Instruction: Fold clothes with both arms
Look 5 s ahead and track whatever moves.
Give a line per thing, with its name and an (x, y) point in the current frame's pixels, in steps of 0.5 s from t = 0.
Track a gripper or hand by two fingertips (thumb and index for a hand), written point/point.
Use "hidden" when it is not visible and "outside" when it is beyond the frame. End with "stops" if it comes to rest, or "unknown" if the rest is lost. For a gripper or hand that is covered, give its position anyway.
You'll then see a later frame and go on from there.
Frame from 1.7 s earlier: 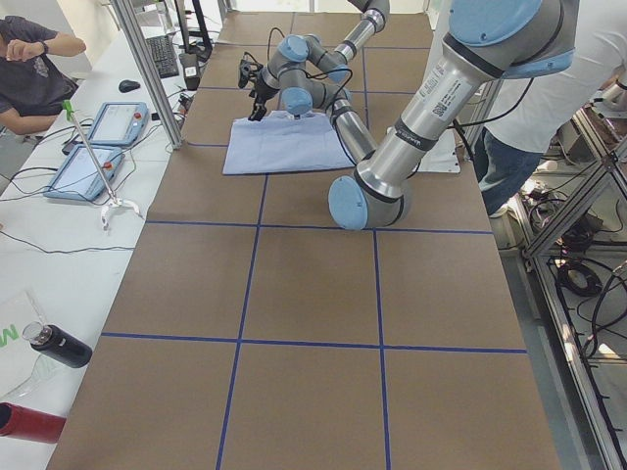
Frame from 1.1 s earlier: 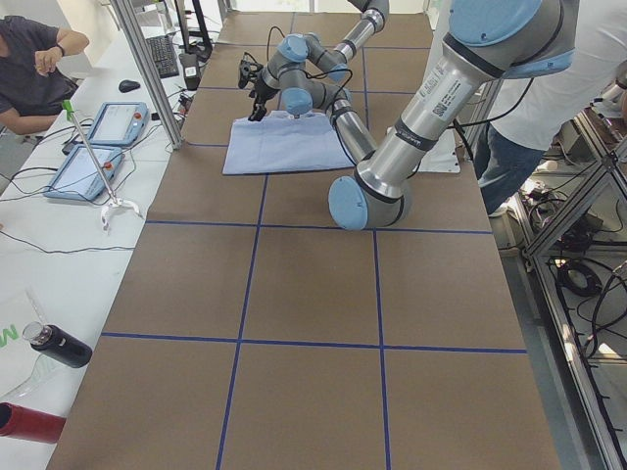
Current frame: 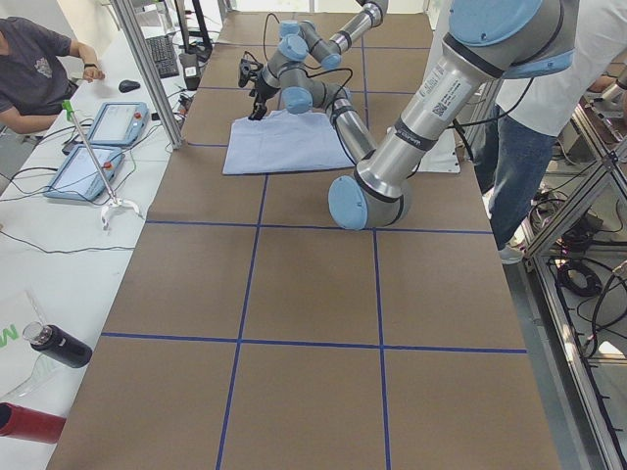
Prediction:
seated person's hand with wristwatch: (84, 77)/(92, 82) (88, 79)/(95, 84) (91, 81)/(99, 86) (95, 82)/(102, 88) (97, 81)/(105, 87) stops
robot's left gripper: (251, 119)/(252, 98) (251, 120)/(252, 98) (251, 120)/(252, 98) (251, 120)/(252, 98) (277, 129)/(276, 106) (331, 135)/(322, 113) (353, 151)/(344, 133) (362, 161)/(354, 144) (369, 165)/(361, 149) stops
robot's right gripper: (292, 112)/(292, 112) (292, 110)/(292, 110) (293, 108)/(293, 108) (294, 109)/(295, 105) (292, 98)/(294, 92) (291, 84)/(295, 77) (293, 79)/(297, 72) stops

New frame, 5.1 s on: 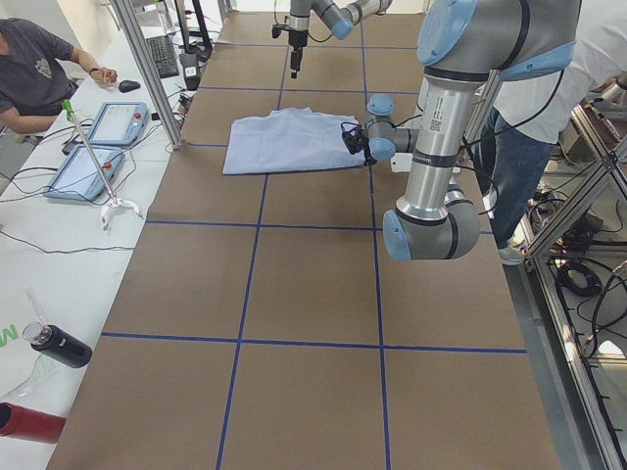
robot's left gripper: (366, 165)/(358, 153) (365, 164)/(359, 153) (359, 159)/(358, 156) (357, 151)/(356, 151) (357, 148)/(357, 148) stops
robot's right gripper: (294, 80)/(298, 73) (294, 80)/(298, 73) (294, 79)/(298, 72) (305, 77)/(308, 71) (328, 94)/(334, 86) (343, 110)/(352, 101) (355, 123)/(364, 111) (346, 126)/(355, 115) stops

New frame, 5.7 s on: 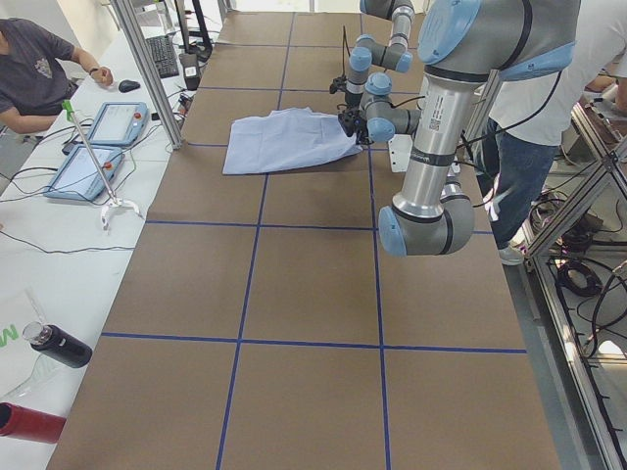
light blue shirt: (290, 141) (291, 141) (292, 141) (295, 140) (302, 139) (309, 138) (305, 139) (301, 140) (297, 141) (293, 143) (290, 143)
robot's left gripper: (358, 144)/(358, 144) (358, 145)/(358, 144) (358, 145)/(357, 145) (358, 143)/(357, 143) (367, 133)/(366, 132) (373, 126)/(373, 126) (376, 123)/(375, 123) (357, 119)/(356, 119) (326, 125)/(326, 124) (299, 132)/(299, 132) (285, 141)/(285, 141)
robot's right gripper: (346, 129)/(355, 118) (347, 128)/(353, 121) (349, 127)/(352, 124) (351, 122)/(351, 122) (356, 116)/(356, 115) (365, 105)/(365, 104) (362, 101)/(362, 100) (340, 96)/(340, 95) (315, 102)/(316, 102) (301, 106)/(302, 105) (298, 107)/(299, 107)

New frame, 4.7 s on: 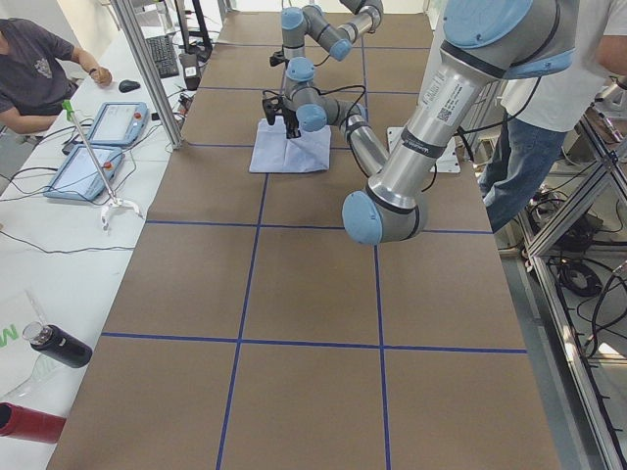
robot's left gripper: (290, 137)/(290, 137) (281, 142)/(281, 142) (275, 144)/(274, 143) (272, 145)/(272, 145) (270, 151)/(266, 138) (265, 160)/(260, 140) (262, 176)/(261, 155) (246, 217)/(254, 194) (244, 290)/(261, 264) (261, 333)/(277, 303) (267, 347)/(281, 315)
robot's right gripper: (300, 107)/(300, 106) (295, 109)/(296, 108) (286, 114)/(287, 113) (282, 117)/(284, 116) (270, 112)/(282, 106) (270, 110)/(281, 103) (268, 91)/(274, 81) (271, 48)/(271, 38) (291, 17)/(288, 8) (305, 9)/(301, 1) (307, 7)/outside

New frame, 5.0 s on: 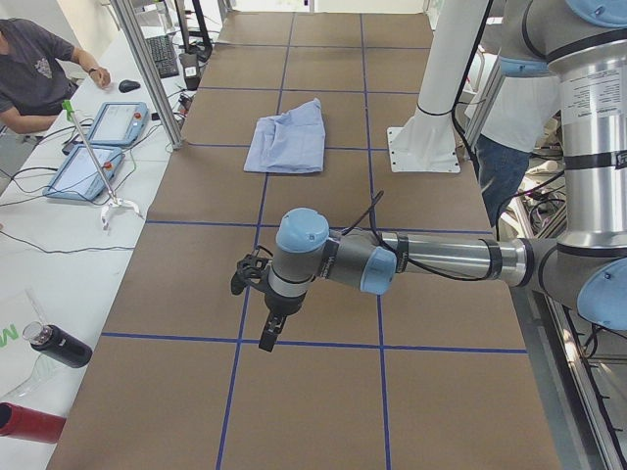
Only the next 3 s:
robot's left gripper: (267, 347)/(281, 315) (278, 339)/(289, 306) (291, 333)/(298, 299) (298, 340)/(303, 305) stops
robot's right gripper: (307, 7)/outside (310, 10)/(308, 3) (311, 15)/(312, 9) stops

